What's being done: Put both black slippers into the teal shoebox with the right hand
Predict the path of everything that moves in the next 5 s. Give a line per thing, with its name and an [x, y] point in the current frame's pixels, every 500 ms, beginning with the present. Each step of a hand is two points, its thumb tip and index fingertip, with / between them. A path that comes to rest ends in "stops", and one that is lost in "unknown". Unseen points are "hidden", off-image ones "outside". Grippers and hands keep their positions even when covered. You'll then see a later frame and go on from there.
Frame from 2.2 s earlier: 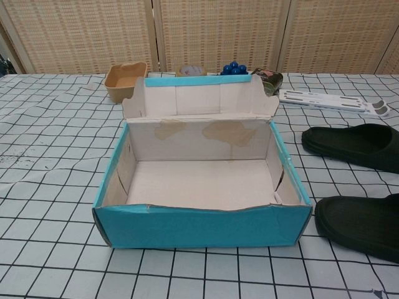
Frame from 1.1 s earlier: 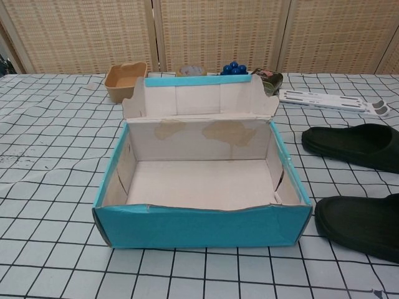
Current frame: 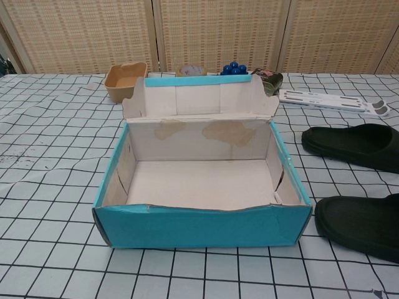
black slipper: [383, 227] [383, 228] [382, 228] [382, 222] [386, 198] [392, 145] [363, 107] [280, 136] [195, 159] [190, 184] [216, 186]
teal shoebox: [202, 171] [202, 171] [202, 171] [202, 171] [202, 171] [202, 171] [202, 171] [202, 171] [202, 171] [202, 174] [217, 171]
right robot hand: outside outside [398, 242]/[385, 191] [398, 237]/[388, 190] outside outside outside [322, 151]/[278, 95] [223, 171]/[193, 122] [219, 202]/[191, 156] [243, 202]/[212, 160]

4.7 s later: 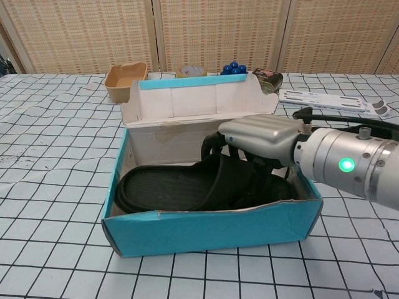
black slipper: [206, 189] [222, 185] [219, 184] [212, 179] [211, 184] stops
teal shoebox: [207, 173] [224, 170] [220, 171] [212, 172] [214, 172] stops
right robot hand: [234, 205]/[203, 162] [249, 201]/[217, 159] [247, 198]/[206, 139] [234, 175]/[204, 129] [248, 193]/[208, 137] [252, 196]/[208, 134] [290, 158]/[245, 90] [366, 138]/[327, 70] [398, 152]/[361, 90] [391, 166]/[353, 108] [377, 170]/[345, 116]

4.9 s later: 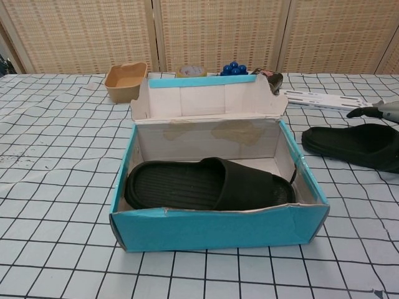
black slipper: [211, 186] [211, 186] [211, 186] [211, 186] [211, 186] [211, 186] [211, 186] [211, 187] [212, 192] [219, 199] [226, 200]
black slipper: [365, 148] [365, 148] [365, 147] [367, 143] [368, 111] [323, 80] [235, 93] [187, 114] [190, 132] [191, 146] [195, 150]
right robot hand: [379, 170]/[347, 116] [367, 171]/[340, 119] [369, 168]/[347, 123] [370, 163]/[353, 123] [370, 135]/[357, 89] [334, 112]/[317, 50] [249, 128]/[225, 61] [195, 146]/[171, 86] [193, 162]/[171, 110] [198, 176]/[172, 121] [208, 176]/[177, 110]

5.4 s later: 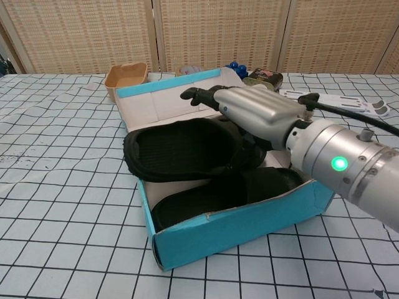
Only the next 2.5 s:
black slipper: [229, 199] [229, 199] [230, 198] [238, 195] [247, 192] [246, 191]
black slipper: [195, 149] [195, 149] [198, 150] [214, 154] [228, 155] [227, 155]
teal shoebox: [222, 169] [222, 169] [223, 169] [230, 166] [240, 164] [239, 163]
right robot hand: [212, 172]/[181, 96] [170, 145]/[165, 131] [170, 161]/[169, 154] [191, 174]/[189, 166] [201, 181]/[198, 172] [201, 142]/[198, 136]

